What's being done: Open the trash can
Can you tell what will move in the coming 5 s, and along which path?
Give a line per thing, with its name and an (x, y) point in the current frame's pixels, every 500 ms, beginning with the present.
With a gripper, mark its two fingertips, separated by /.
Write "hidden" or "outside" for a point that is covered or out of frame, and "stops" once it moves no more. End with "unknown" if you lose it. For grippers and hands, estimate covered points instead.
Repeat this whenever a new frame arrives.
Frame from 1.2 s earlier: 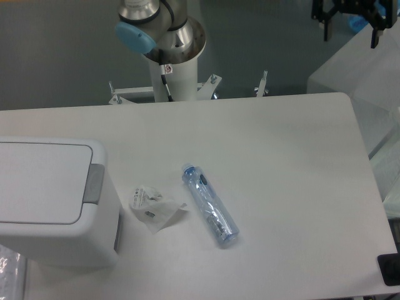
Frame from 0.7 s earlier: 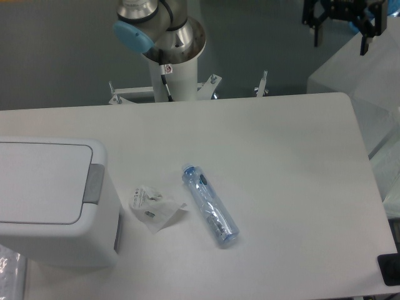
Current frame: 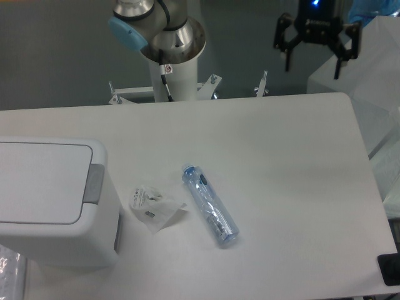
gripper: (337, 76)/(292, 70) (282, 106)/(235, 102) (238, 138)/(192, 134) (204, 171)/(157, 169) (181, 181)/(134, 180) (173, 186)/(125, 185) (167, 192)/(119, 190) (157, 193)/(108, 191) (150, 194)/(102, 191) (150, 195)/(102, 193) (148, 195)/(100, 193)

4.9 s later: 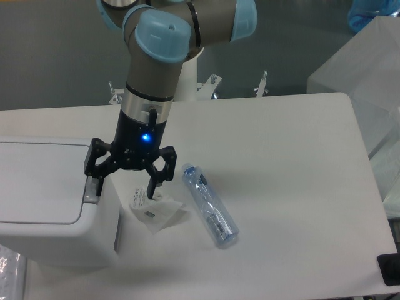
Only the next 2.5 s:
gripper: (148, 195)/(100, 193) (148, 196)/(100, 193) (148, 197)/(100, 194) (151, 195)/(99, 191) (248, 178)/(195, 183) (307, 157)/(256, 165)

